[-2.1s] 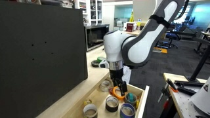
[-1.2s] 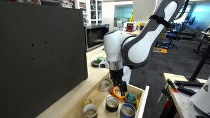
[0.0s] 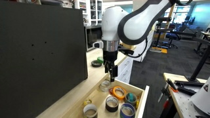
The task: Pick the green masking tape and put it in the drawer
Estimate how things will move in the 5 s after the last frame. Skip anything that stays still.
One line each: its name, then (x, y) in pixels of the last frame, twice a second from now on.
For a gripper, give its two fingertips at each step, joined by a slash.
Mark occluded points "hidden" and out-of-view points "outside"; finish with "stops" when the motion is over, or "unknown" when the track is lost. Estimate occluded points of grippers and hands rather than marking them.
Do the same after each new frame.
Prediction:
gripper: (106, 73)/(112, 81) (110, 63)/(115, 70) (114, 56)/(117, 63) (112, 55)/(115, 61) (112, 55)/(115, 61) (110, 54)/(112, 60) (107, 52)/(108, 57) (107, 52)/(107, 58) (105, 56)/(105, 61) (106, 58)/(106, 63) (106, 59)/(106, 64)

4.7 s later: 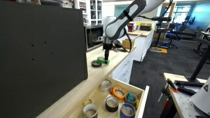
green masking tape roll: (103, 61) (103, 61) (104, 61) (105, 62) (105, 60) (106, 59) (108, 61) (115, 68) (120, 75) (120, 80) (118, 85)
gripper: (106, 59)/(106, 63) (106, 59)/(106, 64) (105, 61)/(105, 64) (105, 62)/(105, 63) (105, 62)/(105, 63) (104, 58)/(104, 58) (110, 62)/(111, 63) (117, 69)/(119, 70) (123, 77)/(125, 78) (124, 82)/(126, 84) (121, 87)/(123, 89)

